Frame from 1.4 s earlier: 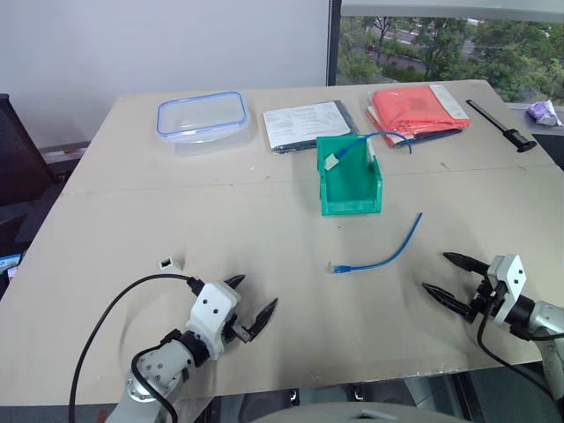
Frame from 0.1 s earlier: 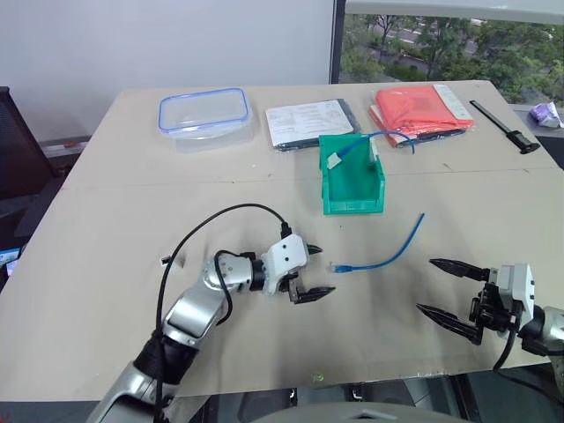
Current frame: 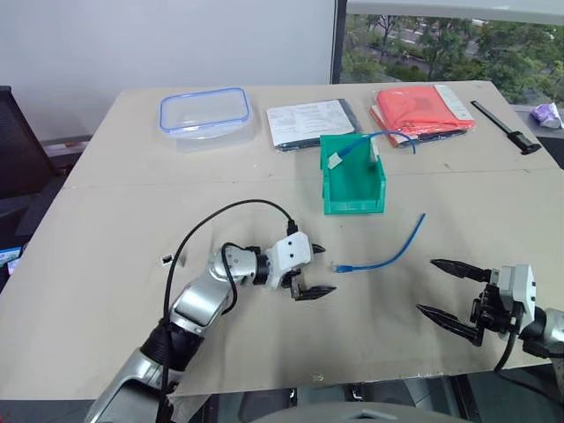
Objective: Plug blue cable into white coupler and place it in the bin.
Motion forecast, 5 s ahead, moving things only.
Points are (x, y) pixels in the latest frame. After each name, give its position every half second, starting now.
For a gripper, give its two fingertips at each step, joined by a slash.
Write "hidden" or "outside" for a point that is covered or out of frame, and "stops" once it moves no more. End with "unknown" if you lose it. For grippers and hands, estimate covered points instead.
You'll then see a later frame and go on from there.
blue network cable: (390, 257) (393, 257) (395, 256) (405, 253) (415, 250) (425, 246) (433, 236) (446, 218) (436, 209) (430, 208) (422, 206)
white coupler: (174, 259) (174, 259) (174, 259) (174, 259) (174, 259) (174, 259) (174, 259) (174, 259) (174, 259) (187, 256) (254, 238)
left gripper: (326, 249)/(337, 287) (340, 256)/(347, 281) (355, 262)/(358, 274) (372, 263)/(374, 268) (379, 262)/(380, 267) (386, 261)/(385, 266) (355, 253)/(368, 274) (259, 229)/(290, 247) (161, 276)/(207, 266) (176, 254)/(215, 245) (255, 233)/(271, 234)
right gripper: (430, 261)/(416, 305) (423, 269)/(408, 306) (416, 277)/(400, 308) (406, 271)/(392, 291) (401, 262)/(391, 276) (395, 253)/(389, 260) (396, 239)/(393, 244) (404, 222)/(400, 226) (395, 213)/(391, 218) (387, 214)/(383, 219) (375, 216)/(371, 221)

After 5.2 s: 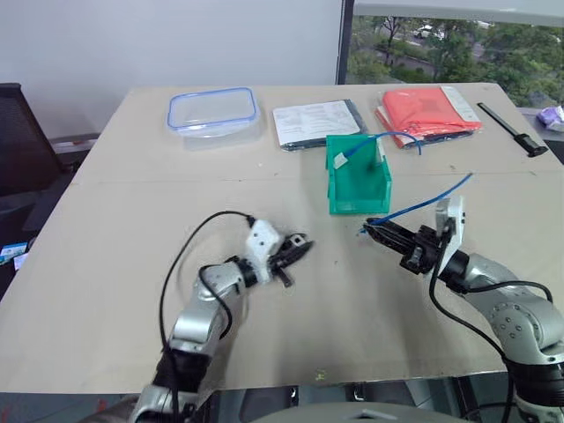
blue network cable: (416, 207) (397, 206) (382, 204) (380, 200) (376, 198) (371, 197) (369, 197) (372, 200) (377, 192) (400, 163) (400, 129)
white coupler: (298, 241) (320, 247) (338, 253) (338, 254) (338, 254) (337, 255) (337, 256) (336, 256) (337, 249) (341, 218) (343, 187)
left gripper: (305, 235)/(314, 241) (327, 243)/(334, 254) (345, 250)/(351, 265) (345, 250)/(351, 265) (345, 250)/(351, 265) (344, 251)/(350, 266) (344, 251)/(350, 266) (344, 251)/(351, 267) (340, 243)/(348, 266) (328, 217)/(341, 250) (303, 175)/(329, 202)
right gripper: (368, 219)/(363, 226) (352, 231)/(349, 240) (339, 241)/(337, 251) (338, 241)/(336, 251) (339, 241)/(337, 252) (336, 242)/(335, 253) (335, 243)/(333, 254) (336, 244)/(334, 255) (337, 236)/(335, 247) (346, 202)/(342, 213) (355, 158)/(350, 168)

